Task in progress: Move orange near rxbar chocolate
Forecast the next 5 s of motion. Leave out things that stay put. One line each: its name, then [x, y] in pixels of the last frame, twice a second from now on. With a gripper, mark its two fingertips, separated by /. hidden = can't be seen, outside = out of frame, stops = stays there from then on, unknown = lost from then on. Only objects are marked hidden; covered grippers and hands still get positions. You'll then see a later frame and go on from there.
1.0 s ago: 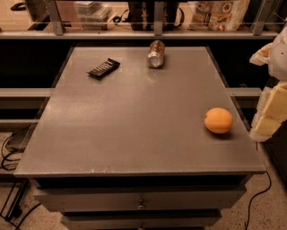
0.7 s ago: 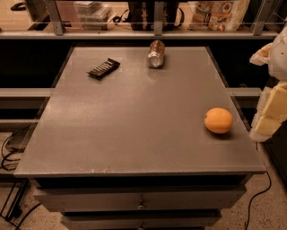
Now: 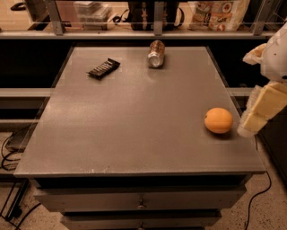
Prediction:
orange: [219, 120] [219, 120] [219, 120] [219, 120] [219, 120] [218, 118] [210, 104] [198, 84] [186, 64] [166, 64] [146, 64]
robot gripper with yellow fingers: [244, 133]/[245, 60] [225, 129]/[230, 63] [218, 133]/[223, 73] [215, 139]/[221, 86] [213, 141]/[218, 97] [212, 133]/[213, 105] [203, 117]/[204, 95] [190, 98]/[193, 75] [178, 79]/[182, 55] [159, 77]/[163, 55] [140, 76]/[144, 55]

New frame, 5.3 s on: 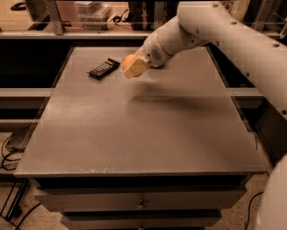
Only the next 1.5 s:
orange: [133, 64] [125, 65] [117, 65] [117, 64]
robot gripper with yellow fingers: [127, 75]/[131, 56] [118, 74]/[125, 57] [111, 72]/[118, 57] [106, 74]/[120, 53]

